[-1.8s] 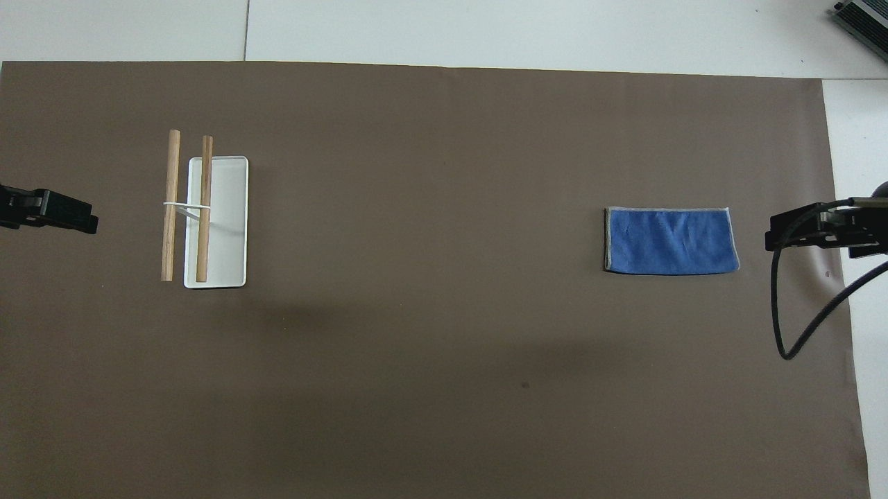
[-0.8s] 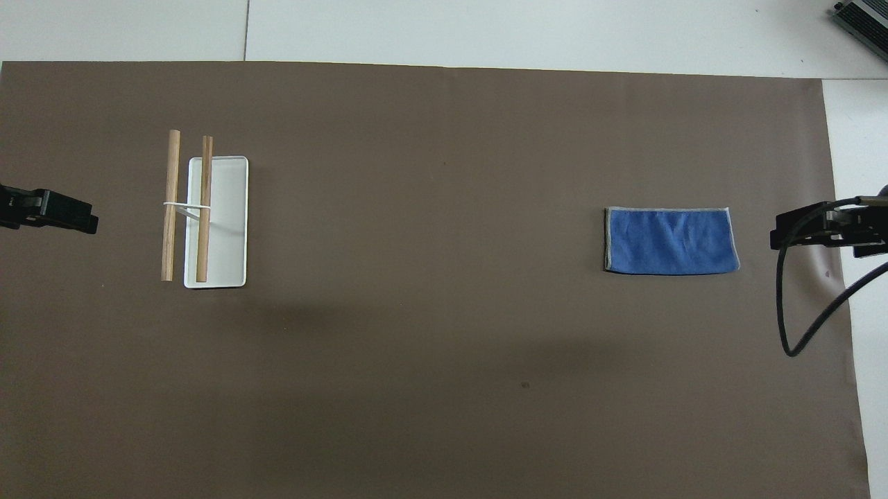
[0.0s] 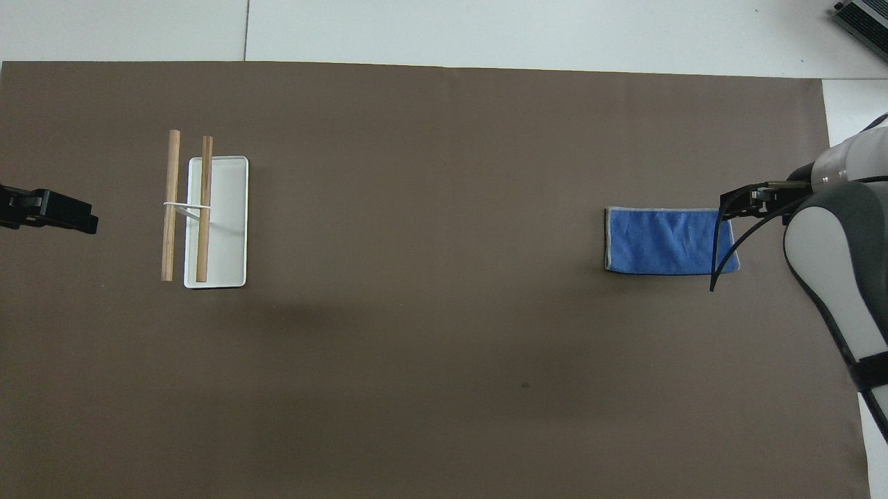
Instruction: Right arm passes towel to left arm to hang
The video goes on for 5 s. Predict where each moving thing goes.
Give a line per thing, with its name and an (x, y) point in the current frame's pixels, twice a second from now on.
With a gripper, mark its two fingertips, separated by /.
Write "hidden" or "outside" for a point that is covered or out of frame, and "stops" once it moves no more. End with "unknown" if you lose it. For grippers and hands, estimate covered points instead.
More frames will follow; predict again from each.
blue towel: (672, 241) (671, 241) (669, 241) (667, 240) (665, 237) (659, 221) (627, 205) (535, 191) (467, 187) (422, 189) (395, 190)
robot's left gripper: (88, 224)/(16, 220) (88, 224)/(16, 220) (88, 224)/(16, 220) (88, 224)/(16, 220) (88, 224)/(16, 220) (88, 224)/(16, 220) (88, 224)/(16, 220) (88, 224)/(16, 220) (88, 224)/(16, 220) (104, 224)/(32, 218) (137, 228)/(67, 221)
robot's right gripper: (783, 218)/(723, 214) (729, 225)/(680, 223) (698, 234)/(652, 233) (687, 232)/(642, 233) (674, 229)/(657, 229) (681, 212)/(679, 212) (641, 195)/(639, 195) (553, 182)/(551, 181) (488, 179)/(486, 177) (423, 174)/(422, 172) (415, 180)/(414, 178)

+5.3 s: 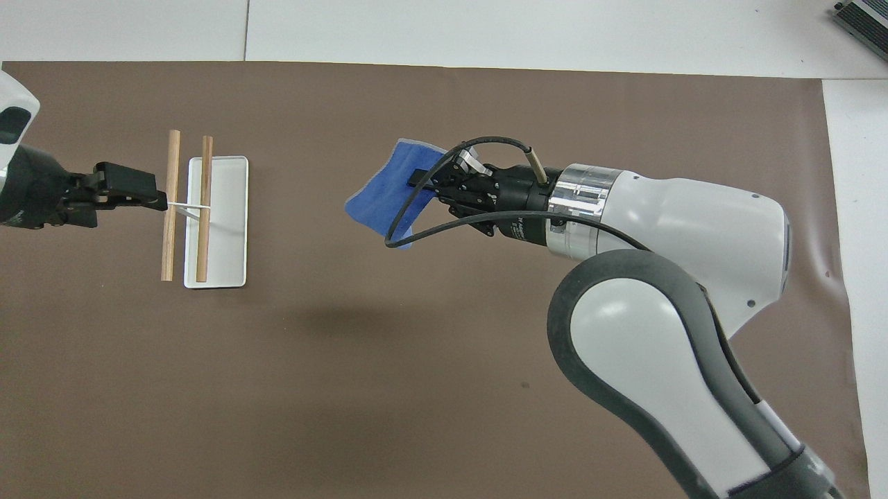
blue towel: (394, 191) (394, 191) (394, 191) (394, 191) (394, 191) (394, 191) (398, 193) (371, 205) (336, 220) (326, 238) (231, 216)
robot's left gripper: (160, 200)/(95, 217) (216, 159)/(178, 210) (278, 162)/(251, 223) (335, 176)/(318, 240) (370, 166)/(360, 233) (362, 152)/(361, 213) (370, 179)/(369, 193) (360, 189)/(360, 190) (332, 189)/(332, 190) (258, 193)/(258, 195) (137, 167)/(137, 168)
robot's right gripper: (414, 181)/(413, 179) (414, 180)/(413, 178) (415, 182)/(413, 179) (415, 181)/(414, 179) (415, 181)/(414, 179) (415, 181)/(414, 179) (414, 183)/(413, 181) (414, 187)/(411, 182) (441, 202)/(412, 160) (551, 233)/(506, 200) (627, 248)/(574, 223)

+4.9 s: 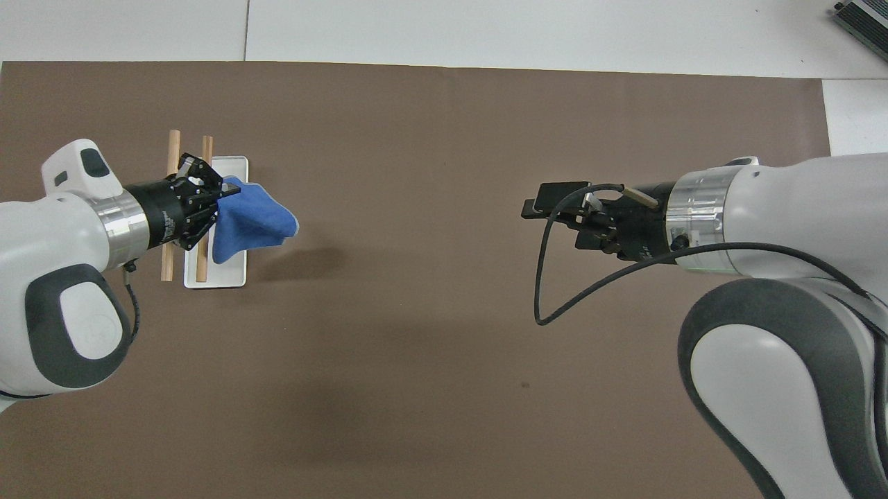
blue towel: (251, 220) (188, 208) (180, 209) (187, 211) (200, 209) stops
robot's left gripper: (151, 173)/(151, 174) (94, 161)/(94, 162) (110, 201)/(111, 202) (128, 216)/(128, 220) (128, 200)/(125, 245) (50, 192)/(15, 239) (23, 198)/outside (73, 208)/outside (102, 222)/(23, 231) (115, 220)/(36, 226) (114, 220)/(35, 226)
robot's right gripper: (612, 247)/(561, 220) (687, 251)/(626, 231) (788, 241)/(716, 223) (822, 228)/(745, 212) (837, 223)/(759, 208) (835, 228)/(757, 215) (819, 234)/(745, 221) stops

